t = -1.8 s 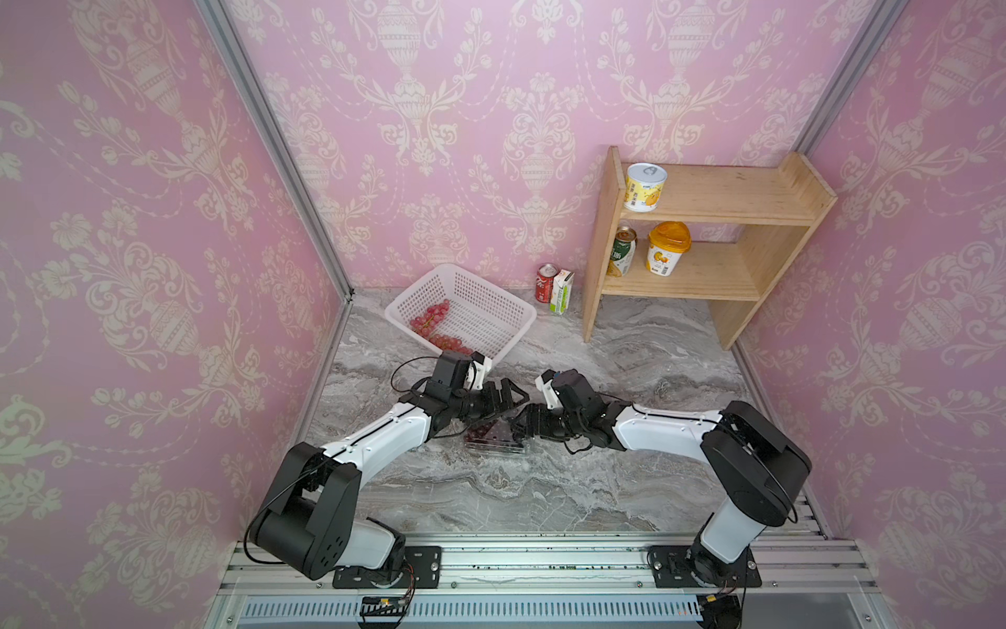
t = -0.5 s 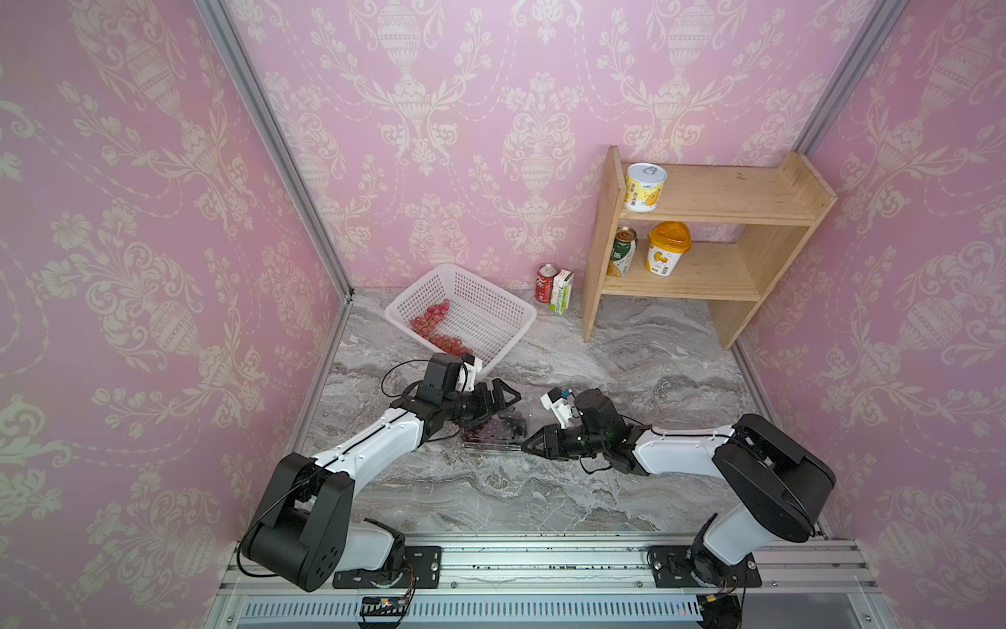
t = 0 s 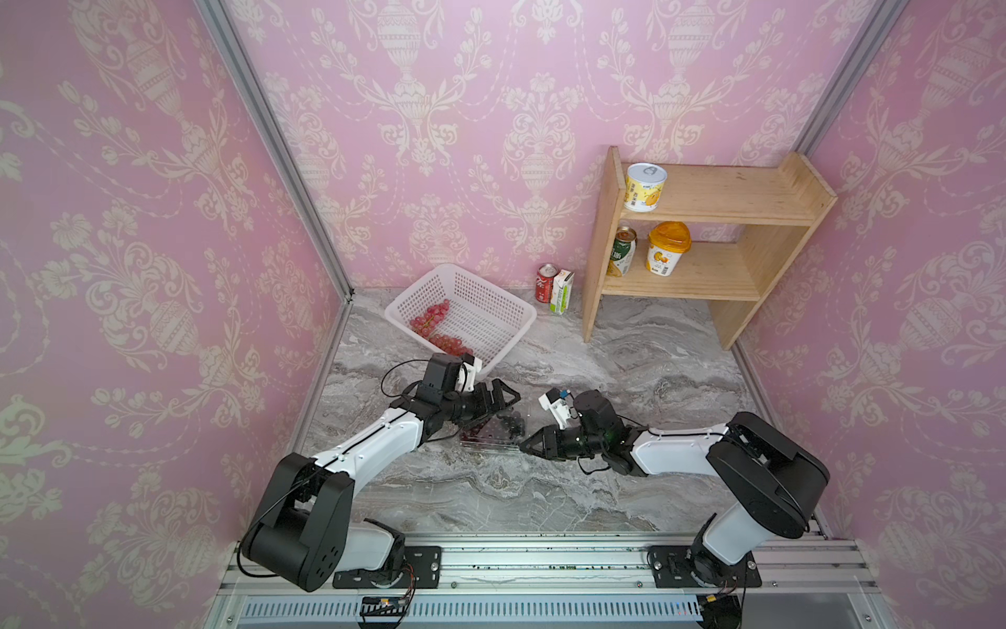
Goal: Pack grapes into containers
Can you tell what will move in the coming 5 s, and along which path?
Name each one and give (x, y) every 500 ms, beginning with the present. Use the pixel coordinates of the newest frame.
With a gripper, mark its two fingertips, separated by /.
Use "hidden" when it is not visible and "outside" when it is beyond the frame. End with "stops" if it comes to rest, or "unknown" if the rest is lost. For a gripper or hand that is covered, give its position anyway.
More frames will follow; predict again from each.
clear container of dark grapes: (494, 431) (493, 431) (492, 431) (490, 430) (486, 426) (481, 422) stops
robot's left gripper: (493, 413)/(519, 398) (493, 413)/(519, 399) (492, 413)/(519, 398) (492, 413)/(519, 399) (492, 413)/(518, 399) (491, 413)/(517, 399) (489, 413)/(515, 399) (469, 384)/(498, 372) (431, 434)/(450, 405) (437, 457)/(449, 427) (438, 442)/(442, 425)
robot's right gripper: (520, 448)/(525, 449) (522, 451)/(527, 452) (522, 451)/(527, 452) (518, 454)/(523, 455) (515, 451)/(518, 451) (511, 448)/(514, 448) (508, 447)/(510, 447) (512, 447)/(524, 449) (491, 395)/(519, 390) (471, 405)/(501, 399) (468, 403)/(497, 395)

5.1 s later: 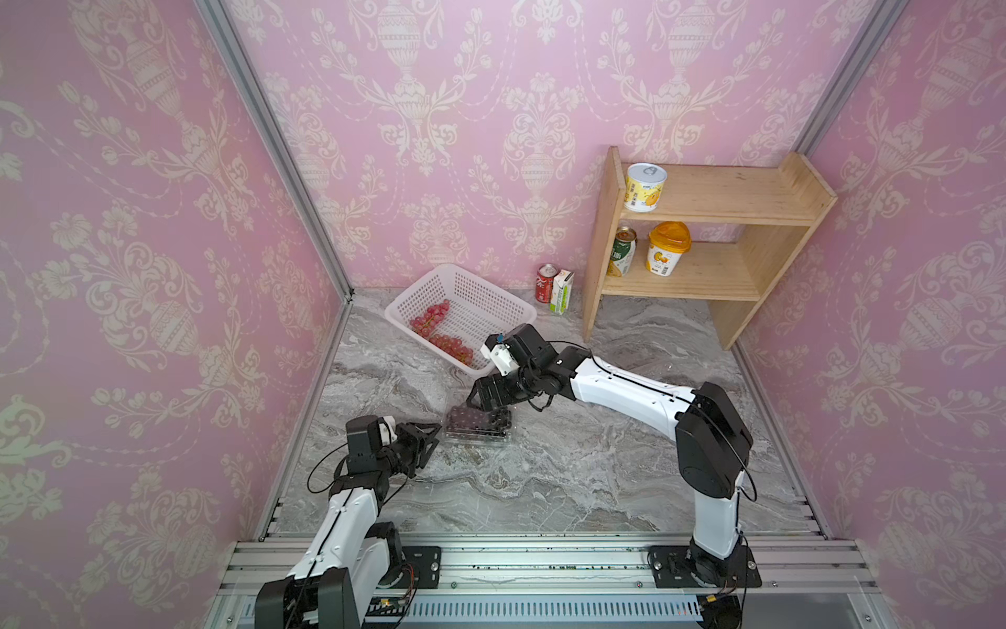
clear container of dark grapes: (478, 420) (479, 420) (490, 419) (500, 419) (514, 416) (523, 414) stops
robot's left gripper: (438, 440)/(440, 427) (440, 439)/(442, 429) (444, 443)/(445, 431) (455, 429)/(457, 418) (477, 411)/(479, 402) (479, 403)/(485, 390) (472, 437)/(479, 424) (478, 430)/(483, 418) (483, 430)/(487, 419) stops
robot's right gripper: (468, 403)/(497, 395) (468, 406)/(498, 398) (472, 406)/(502, 399) (480, 400)/(511, 393) (506, 395)/(538, 390) (519, 388)/(552, 384) (510, 398)/(543, 393) (503, 399)/(535, 393) stops

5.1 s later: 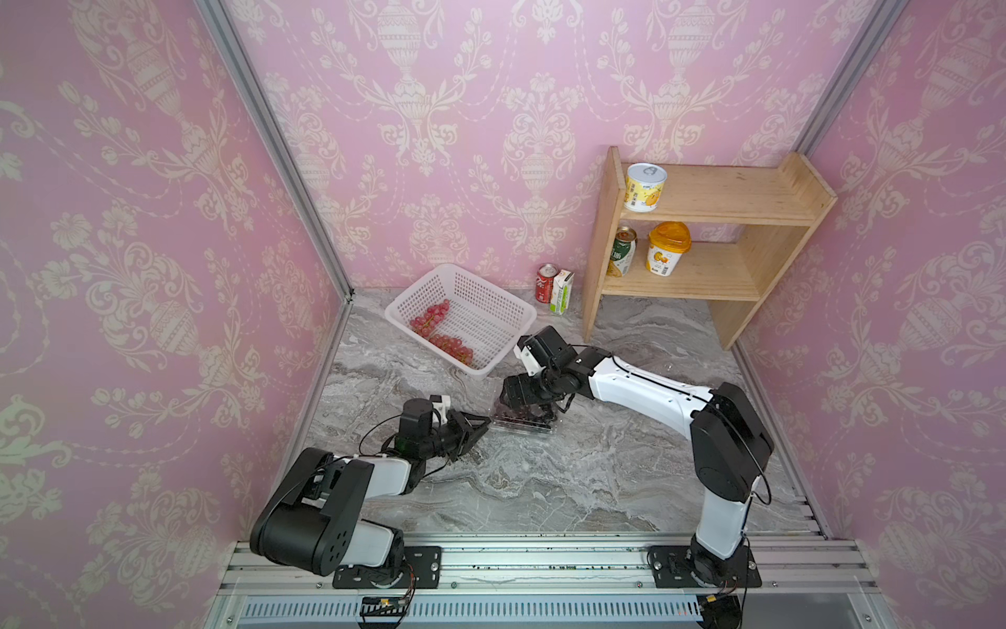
clear container of dark grapes: (525, 412) (528, 410) (530, 410) (531, 409) (530, 410) (528, 412) (528, 410) (530, 410) (531, 409) (539, 400) (560, 376)
robot's left gripper: (487, 428)/(490, 421) (491, 421)/(492, 416) (492, 418)/(492, 415) (492, 417)/(493, 415) (491, 420)/(492, 418) (483, 428)/(490, 416) (465, 403)/(489, 384) (507, 425)/(537, 416) (510, 441)/(540, 430) (525, 427)/(554, 416) (550, 394)/(577, 383)
robot's right gripper: (501, 400)/(532, 394) (500, 400)/(531, 395) (499, 401)/(530, 395) (499, 401)/(530, 395) (500, 400)/(531, 394) (502, 395)/(534, 390) (565, 369)/(601, 372) (590, 381)/(625, 391) (589, 380)/(623, 390) (607, 377)/(641, 391) (604, 393)/(638, 408)

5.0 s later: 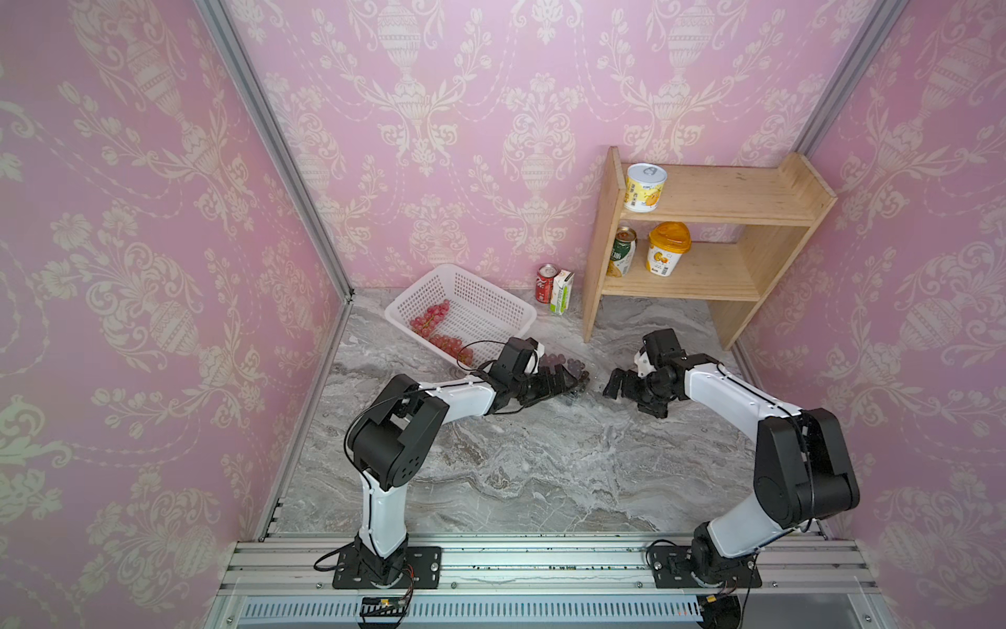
white plastic basket: (461, 318) (461, 318) (461, 318) (461, 318) (465, 319) (474, 323) (479, 325) (475, 329) (469, 334) (463, 339) (461, 340)
long red grape bunch: (451, 346) (451, 346) (451, 346) (452, 346) (458, 349) (469, 349) (473, 350) (471, 356) (468, 363) stops
small red grape bunch: (429, 318) (429, 318) (429, 318) hidden (432, 319) (439, 322) (441, 325) (437, 333) (430, 342) (424, 352) (423, 354)
robot's left gripper: (550, 394)/(577, 383) (529, 379)/(558, 372) (475, 329)/(508, 320) (472, 343)/(505, 338) (498, 362)/(530, 356) (528, 346)/(557, 333) (452, 296)/(486, 289) (443, 340)/(477, 337) (453, 361)/(487, 355) (463, 369)/(498, 360) (451, 358)/(484, 345)
robot's right gripper: (604, 393)/(638, 408) (583, 404)/(617, 416) (589, 378)/(625, 389) (588, 373)/(624, 385) (589, 380)/(625, 392) (596, 381)/(631, 394) (543, 365)/(578, 366) (509, 367)/(543, 364) (511, 370)/(546, 367) (522, 368)/(557, 367) (528, 366)/(563, 365)

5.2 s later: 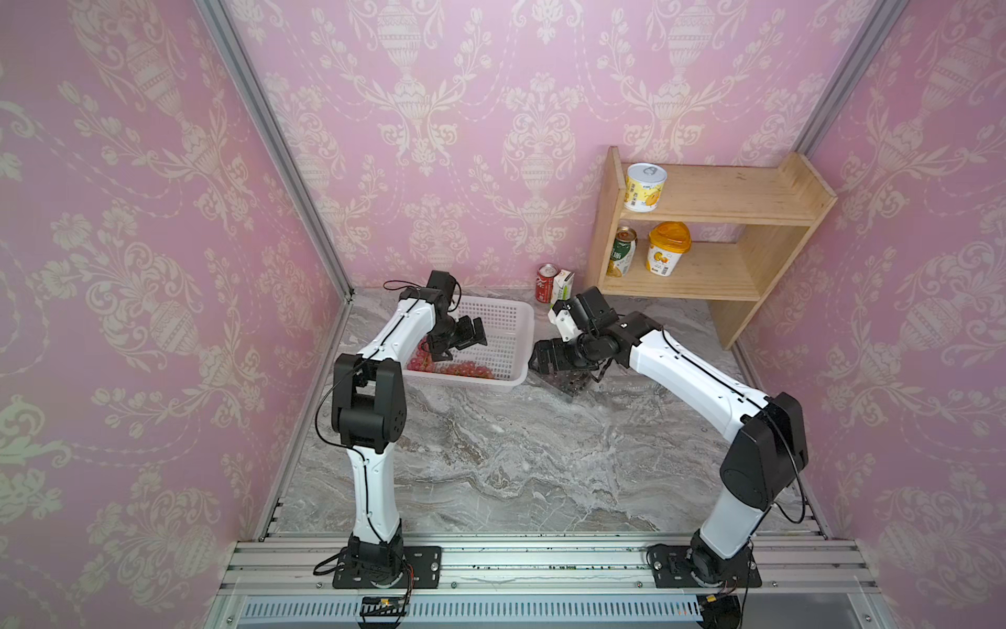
long red grape bunch: (465, 370) (465, 370) (465, 370) (467, 371) (468, 371) (469, 371) (470, 371) (471, 369) (479, 345) (515, 336) (557, 331)
robot's left gripper: (453, 358)/(485, 344) (447, 369)/(480, 359) (438, 376)/(468, 374) (445, 374)/(471, 374) (456, 364)/(479, 364) (464, 374)/(478, 374) (468, 372)/(475, 372) (468, 361)/(474, 361) (471, 336)/(477, 336) (499, 316)/(505, 317) (547, 314)/(554, 316)
robot's right gripper: (530, 365)/(565, 363) (526, 363)/(560, 359) (524, 365)/(558, 361) (526, 363)/(560, 361) (526, 363)/(559, 361) (527, 367)/(560, 366) (528, 371)/(560, 369) (529, 370)/(561, 369) (531, 366)/(564, 365) (569, 349)/(603, 354) (618, 366)/(653, 379)

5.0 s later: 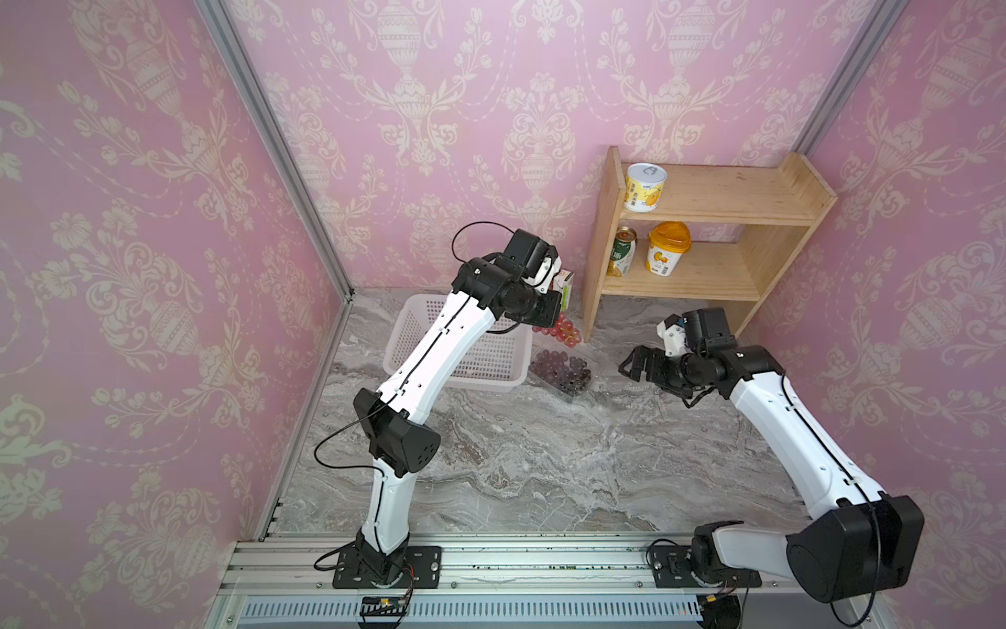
long red grape bunch: (560, 330) (608, 352) (639, 380) (652, 394) (650, 400) (635, 405) stops
robot's left gripper: (550, 316)/(557, 317) (599, 338)/(606, 340) (635, 369)/(642, 370) (645, 379)/(652, 381) (648, 385)/(655, 386) (637, 388)/(656, 391) (518, 300)/(556, 298) (457, 331)/(494, 327) (440, 333)/(477, 326) (426, 348)/(462, 343) (417, 343)/(449, 341)
robot's right gripper: (621, 369)/(656, 382) (670, 384)/(703, 412) (678, 381)/(706, 412) (678, 386)/(704, 418) (675, 389)/(700, 420) (675, 388)/(700, 419) (641, 360)/(669, 383) (591, 350)/(622, 362) (587, 378)/(620, 388) (585, 360)/(619, 367) (565, 351)/(599, 353)

